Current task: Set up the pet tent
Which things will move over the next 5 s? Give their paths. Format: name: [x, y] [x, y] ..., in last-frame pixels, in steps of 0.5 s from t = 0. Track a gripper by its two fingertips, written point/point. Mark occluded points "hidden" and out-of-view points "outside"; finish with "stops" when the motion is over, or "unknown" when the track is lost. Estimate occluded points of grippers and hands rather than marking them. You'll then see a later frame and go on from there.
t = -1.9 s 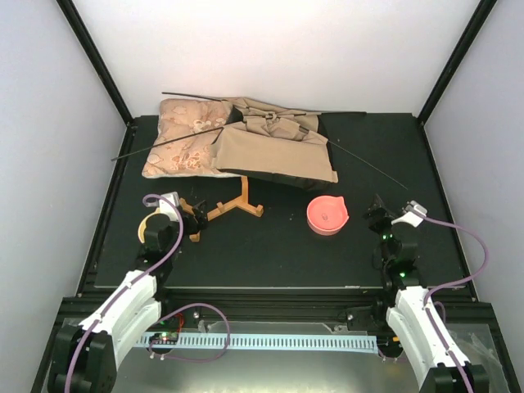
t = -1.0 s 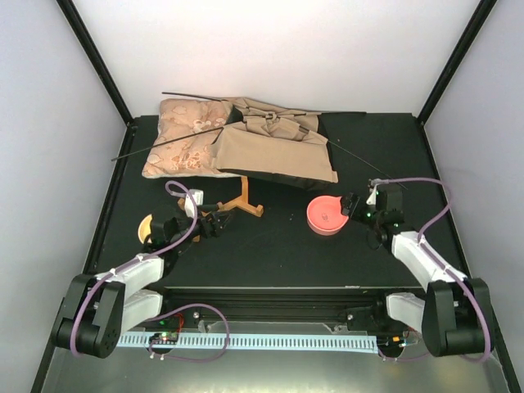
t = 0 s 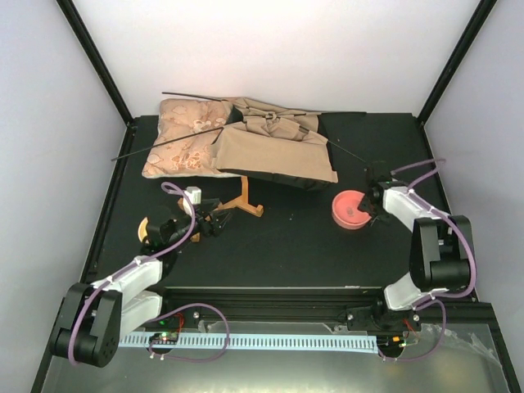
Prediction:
pink pet bowl: [352, 210] [382, 210] stops
robot's left gripper: [219, 201]/[234, 210] [216, 200]/[232, 209] [204, 200]/[223, 203] [206, 202]/[226, 207] [192, 204]/[216, 207] stops
robot's right gripper: [370, 208]/[387, 216] [401, 205]/[417, 219] [357, 183]/[378, 191] [332, 190]/[349, 192] [336, 193]/[353, 194] [331, 197]/[345, 198] [323, 195]/[333, 195] [321, 191]/[328, 191] [324, 180]/[334, 182] [327, 173]/[337, 175] [313, 155]/[313, 155]

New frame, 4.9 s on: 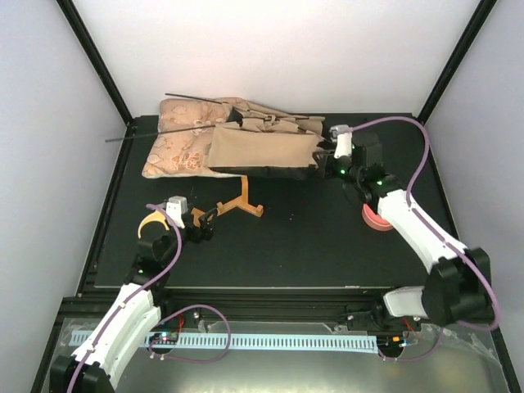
tan pet tent with black poles: [264, 141] [260, 174] [260, 174] [260, 174] [262, 172] [259, 175] [259, 177] [259, 178] [259, 178] [257, 179] [263, 172]
robot's left gripper: [192, 206]/[217, 211] [193, 206]/[217, 211] [193, 208]/[218, 212] [195, 210]/[219, 214] [197, 216]/[222, 221] [195, 223]/[221, 226] [198, 222]/[223, 226] [194, 218]/[220, 223] [196, 219]/[222, 224] [196, 218]/[222, 223] [198, 212]/[221, 220]
robot's right gripper: [314, 155]/[314, 155] [296, 223]/[309, 220] [318, 208]/[342, 208] [329, 228]/[347, 230] [325, 226]/[326, 226] [313, 224]/[314, 224] [309, 221]/[323, 218] [303, 207]/[321, 203] [291, 190]/[303, 186] [288, 194]/[289, 193] [295, 187]/[296, 186]

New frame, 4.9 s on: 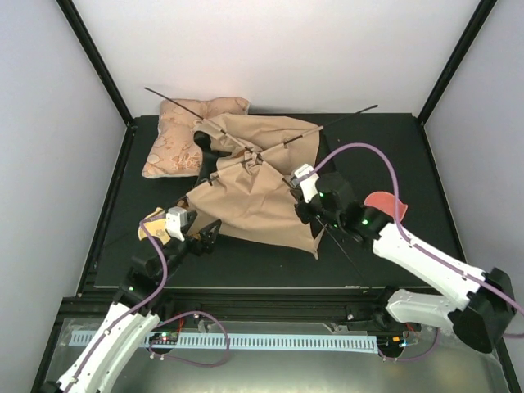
tan pet tent with black poles: [258, 179] [299, 128] [327, 97] [297, 121] [270, 143] [258, 153] [255, 158] [230, 148] [205, 134] [198, 129] [200, 128]
robot's left gripper: [197, 213]/[220, 221] [196, 193]/[215, 208] [206, 200]/[222, 206] [236, 187]/[248, 191] [264, 141]/[275, 143] [258, 150]/[269, 146] [257, 159]/[258, 158] [222, 158]/[223, 158] [209, 139]/[210, 138] stops
robot's right gripper: [292, 191]/[294, 189] [326, 168]/[328, 168] [323, 145]/[325, 145] [294, 154]/[296, 154] [287, 168]/[288, 167] [274, 178]/[276, 177] [264, 194]/[269, 189] [268, 224]/[275, 215] [271, 257]/[277, 246] [272, 246]/[280, 235] [277, 239]/[290, 225]

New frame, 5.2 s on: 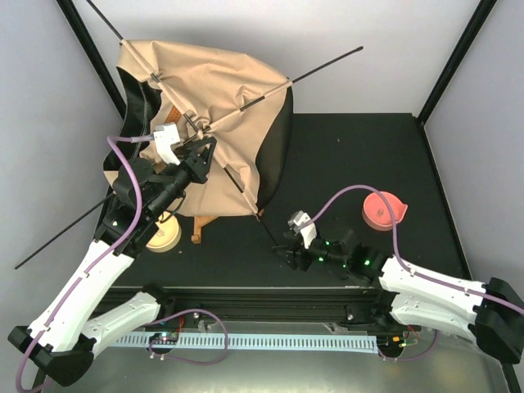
tan pet tent with black poles: [201, 129] [200, 128] [208, 134] [216, 140] [220, 142] [214, 135] [213, 133] [214, 133] stops
robot's left gripper: [212, 139]/[213, 139] [212, 138]/[213, 138] [217, 138]/[221, 137] [227, 147]/[228, 147] [226, 149]/[227, 149] [223, 142]/[224, 142] [223, 140]/[224, 140] [224, 141]/[226, 140] [226, 143]/[228, 143] [226, 143]/[228, 143] [225, 139]/[226, 139]
robot's right gripper: [273, 250]/[284, 235] [273, 249]/[274, 248] [269, 239]/[270, 237] [270, 236]/[271, 234] [274, 239]/[280, 230] [277, 257]/[285, 243] [269, 256]/[276, 244] [270, 246]/[271, 245] [268, 244]/[269, 243] [270, 248]/[276, 239] [289, 261]/[298, 246]

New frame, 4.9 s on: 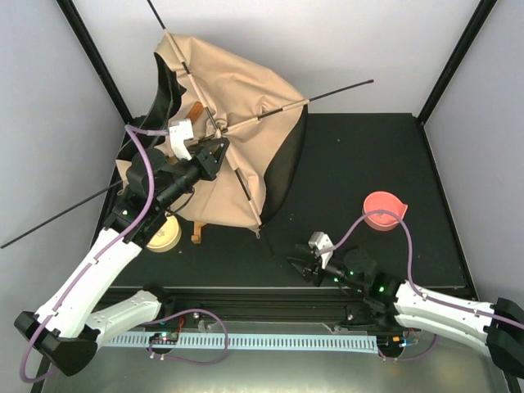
tan pet tent with black poles: [215, 133] [236, 133] [242, 137] [242, 135] [244, 131] [247, 129] [247, 131] [244, 141] [243, 151] [248, 169] [249, 170]
robot's left gripper: [225, 140]/[227, 140] [230, 137]/[231, 137] [235, 139]/[236, 139] [235, 134]/[236, 134] [238, 130]/[239, 130] [239, 127]/[240, 128] [241, 131]/[242, 131] [243, 142]/[245, 143] [245, 154]/[246, 155] [249, 174]/[250, 176] [247, 173]/[248, 174]
robot's right gripper: [287, 260]/[296, 246] [281, 257]/[289, 239] [274, 252]/[278, 242] [276, 250]/[276, 250] [280, 256]/[280, 255] [279, 257]/[279, 257] [277, 258]/[277, 258] [273, 261]/[273, 261] [270, 263]/[271, 262] [265, 265]/[268, 261] [269, 262]/[273, 256]

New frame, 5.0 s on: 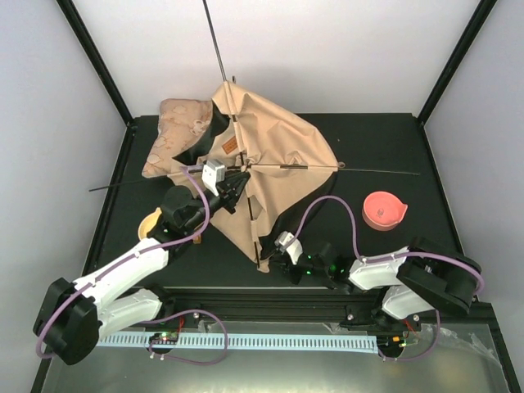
tan pet tent with black poles: [249, 170] [246, 162] [244, 161] [243, 159] [243, 159] [240, 157] [234, 154] [233, 152] [232, 155] [232, 163] [240, 174]
robot's left gripper: [247, 172]/[248, 173] [245, 167]/[247, 168] [246, 164]/[247, 165] [246, 163]/[247, 164] [246, 163]/[247, 164] [241, 159]/[243, 160] [234, 153]/[236, 153] [232, 152]/[234, 152] [234, 153]/[236, 154] [234, 163]/[236, 164] [244, 177]/[245, 178]
robot's right gripper: [270, 263]/[273, 257] [267, 270]/[270, 265] [263, 265]/[268, 257] [259, 266]/[264, 255] [259, 259]/[259, 259] [257, 266]/[258, 266] [256, 266]/[256, 266] [259, 264]/[259, 263] [260, 261]/[260, 261] [259, 265]/[260, 264] [255, 267]/[258, 262]

